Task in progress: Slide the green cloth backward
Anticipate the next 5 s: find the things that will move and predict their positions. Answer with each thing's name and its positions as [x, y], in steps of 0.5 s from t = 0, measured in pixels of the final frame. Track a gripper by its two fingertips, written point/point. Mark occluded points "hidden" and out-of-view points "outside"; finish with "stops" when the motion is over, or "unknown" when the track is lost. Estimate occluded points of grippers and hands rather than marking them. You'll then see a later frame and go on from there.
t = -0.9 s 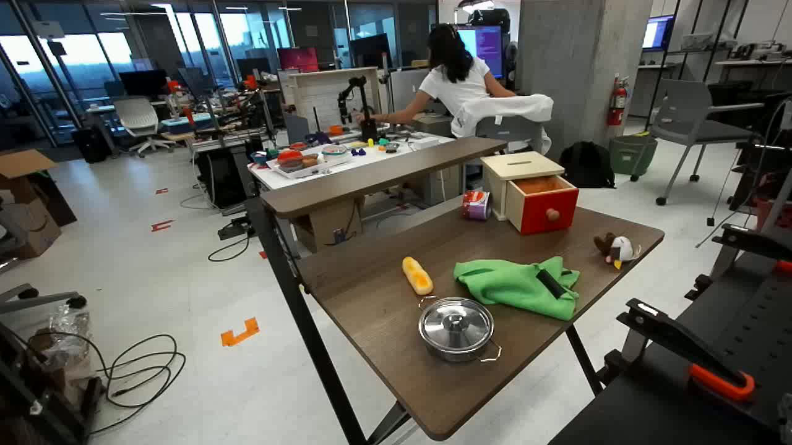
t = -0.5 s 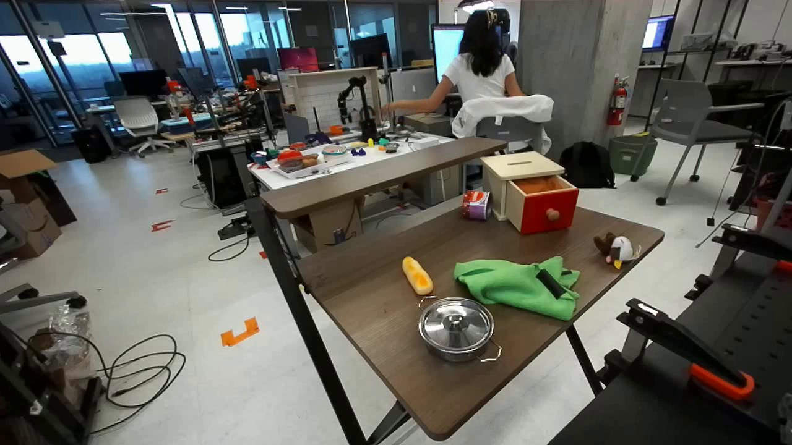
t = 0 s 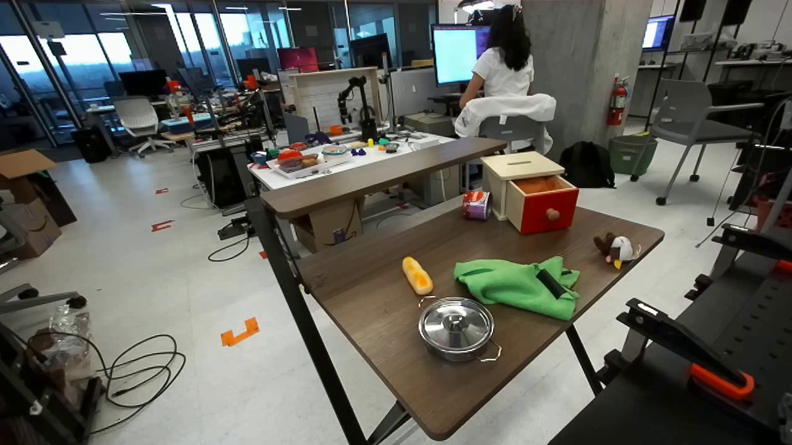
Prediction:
green cloth: [517, 287] [517, 287] [517, 287] [517, 287] [517, 287] [517, 287] [517, 287] [515, 286] [506, 273] [493, 255] [477, 246]
black marker: [552, 283] [552, 283] [552, 283] [552, 283] [552, 283] [552, 283] [552, 283] [548, 282] [533, 268] [516, 249] [498, 239]
gripper: [734, 24]/[694, 22] [664, 99]/[631, 107] [621, 157]/[594, 173] [623, 159]/[594, 179] [619, 192]/[585, 217] [583, 218]/[544, 235] [571, 251]/[532, 269] [561, 278]/[524, 297] [544, 266]/[507, 283] [530, 251]/[495, 266] [512, 245]/[479, 260]

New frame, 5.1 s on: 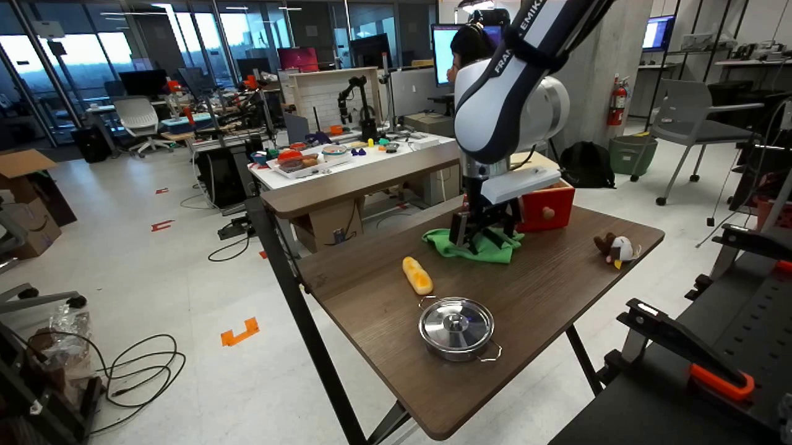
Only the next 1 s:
green cloth: [473, 244] [460, 240] [452, 239]
black marker: [493, 237] [477, 233] [469, 232]
gripper: [508, 244]/[475, 258] [492, 238]/[459, 253] [483, 235]/[450, 249]

